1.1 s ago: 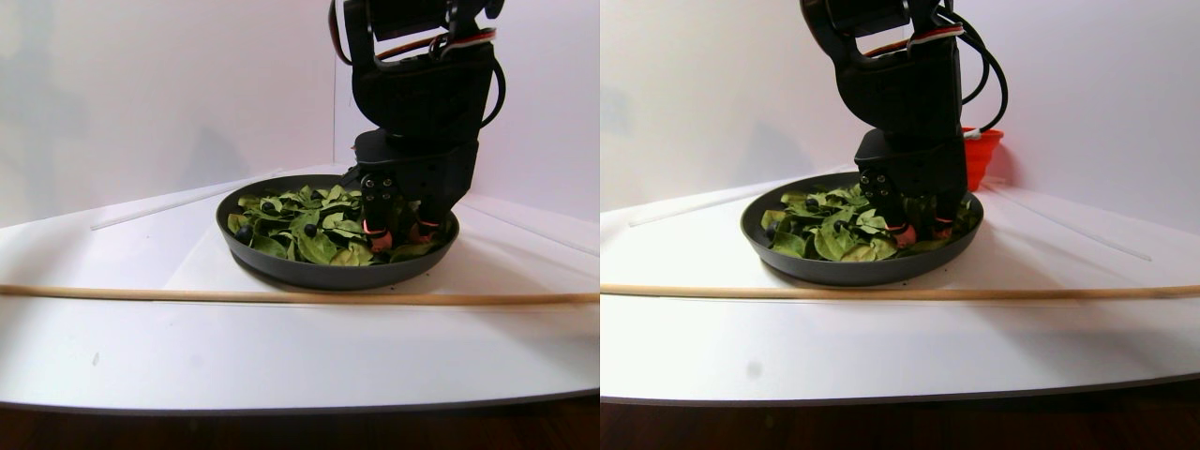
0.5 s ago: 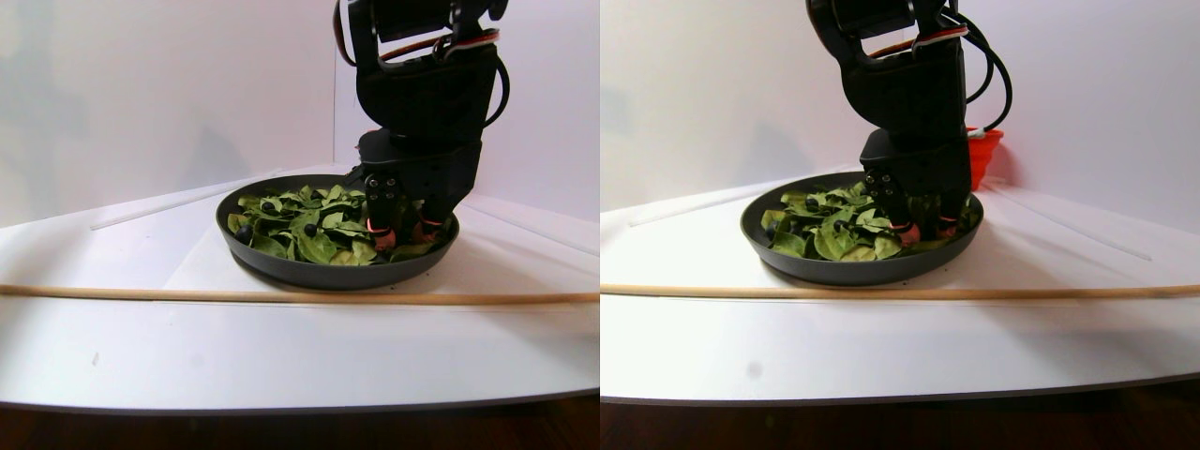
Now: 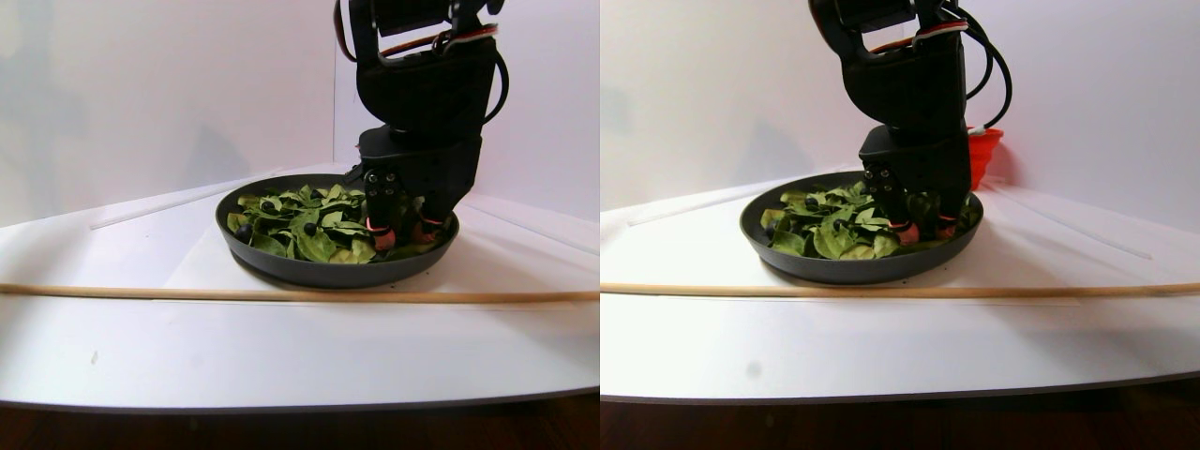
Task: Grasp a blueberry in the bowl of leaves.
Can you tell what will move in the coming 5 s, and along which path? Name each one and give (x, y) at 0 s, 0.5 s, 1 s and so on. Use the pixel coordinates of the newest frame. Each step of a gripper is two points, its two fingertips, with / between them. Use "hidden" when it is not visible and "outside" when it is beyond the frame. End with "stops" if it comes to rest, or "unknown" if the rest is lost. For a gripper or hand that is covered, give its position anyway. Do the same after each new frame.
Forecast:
black gripper with red fingertips: (386, 247)/(426, 242) (380, 234)/(421, 229) (374, 220)/(415, 216) (363, 210)/(404, 206) (343, 205)/(383, 203) (324, 204)/(365, 201) (311, 202)/(349, 201) (304, 208)/(341, 208) (296, 217)/(334, 219) (292, 225)/(332, 225) (294, 232)/(332, 232)

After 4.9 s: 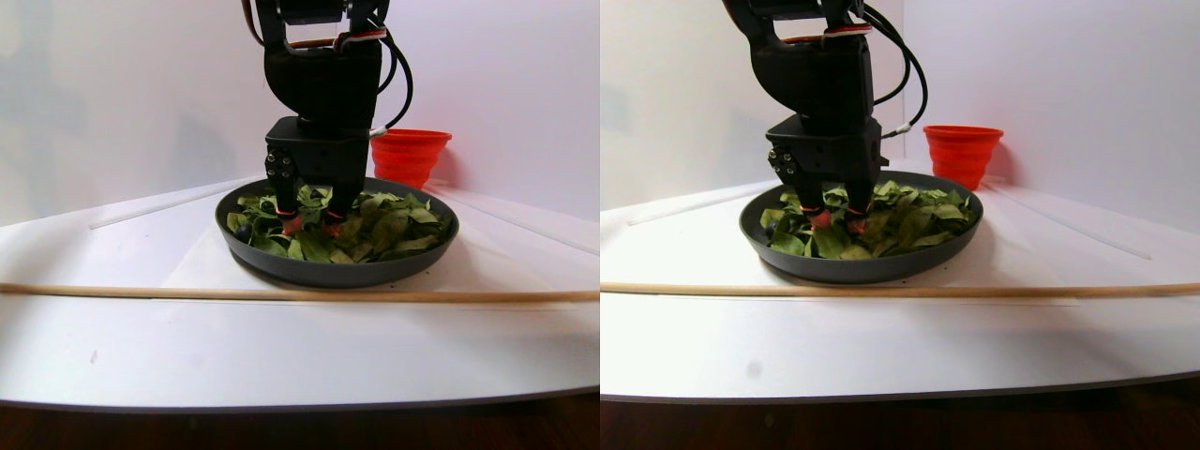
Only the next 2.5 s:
blueberry: (313, 227) (315, 225) (318, 219) (320, 213) (328, 203) (337, 191)
black gripper with red fingertips: (292, 233)/(332, 233) (300, 231)/(330, 231) (303, 224)/(333, 225) (307, 217)/(335, 219) (314, 207)/(342, 207) (322, 197)/(351, 195)

